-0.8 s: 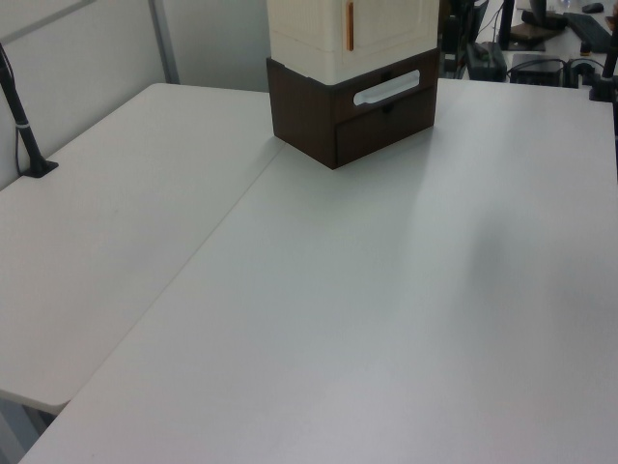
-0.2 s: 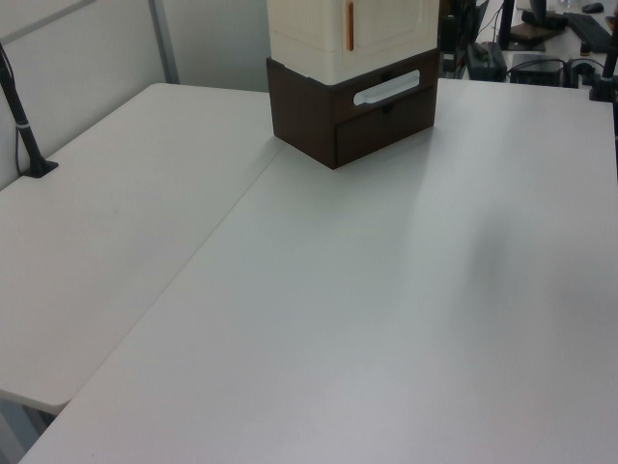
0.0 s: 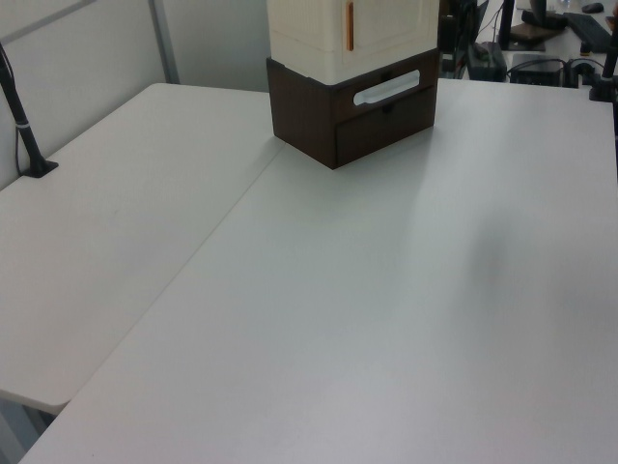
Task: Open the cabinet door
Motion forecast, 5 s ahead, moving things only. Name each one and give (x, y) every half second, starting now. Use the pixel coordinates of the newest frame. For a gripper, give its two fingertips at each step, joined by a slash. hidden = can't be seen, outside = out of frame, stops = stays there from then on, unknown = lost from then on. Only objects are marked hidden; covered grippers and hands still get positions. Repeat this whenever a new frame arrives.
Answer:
cream cabinet door with orange handle: (383, 17) (383, 17) (383, 17) (383, 17) (383, 17) (383, 17) (383, 17) (382, 17) (383, 18) (396, 21) (411, 24)
gripper: (463, 50)/(450, 71) (463, 50)/(449, 71) (463, 52)/(449, 72) (445, 44)/(422, 63) (398, 19)/(366, 28) (373, 8)/(339, 15) (364, 2)/(335, 8) (353, 8)/(343, 12) (352, 11)/(346, 13) (384, 19)/(376, 23) (439, 1)/(414, 17)

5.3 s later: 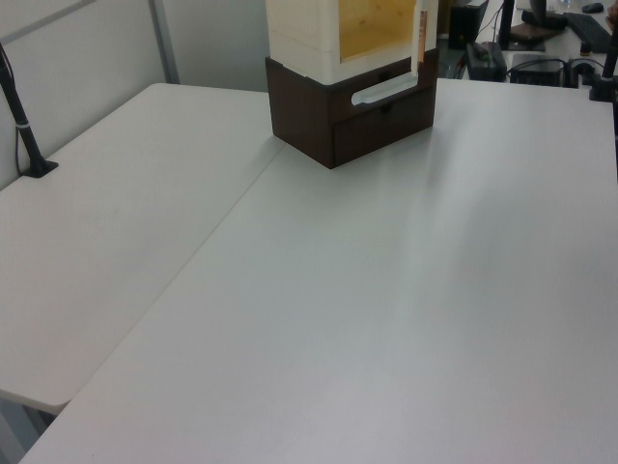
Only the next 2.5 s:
cream cabinet door with orange handle: (420, 25) (429, 25) (463, 20) (484, 13) (480, 15) (478, 16)
gripper: outside outside/(387, 3) (447, 4)/(428, 24) (438, 25)/(419, 42) (446, 49)/(429, 67) (454, 60)/(438, 78)

